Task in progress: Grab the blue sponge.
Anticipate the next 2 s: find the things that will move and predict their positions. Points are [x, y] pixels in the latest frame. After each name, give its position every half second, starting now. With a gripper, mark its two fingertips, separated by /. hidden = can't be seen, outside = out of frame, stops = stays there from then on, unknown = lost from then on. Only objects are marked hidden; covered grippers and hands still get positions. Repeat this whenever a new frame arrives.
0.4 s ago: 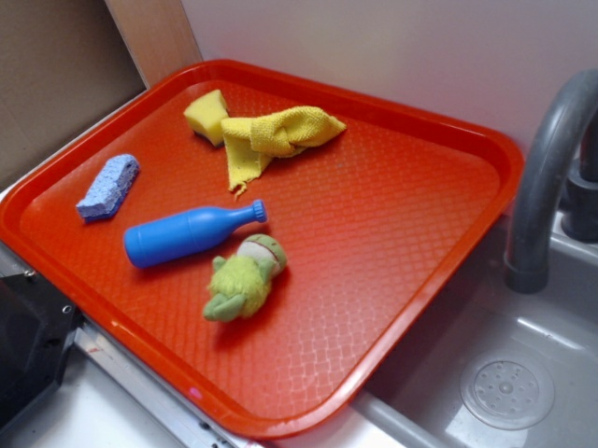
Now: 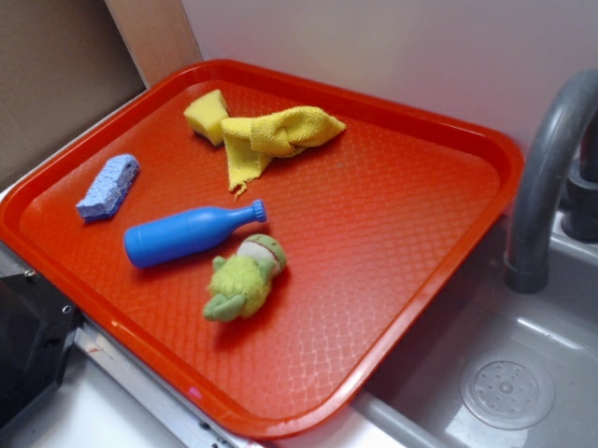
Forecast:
robot's right gripper: outside outside/[45, 74] [50, 128]/[106, 129] [71, 171]/[124, 177] [96, 188]/[142, 195]

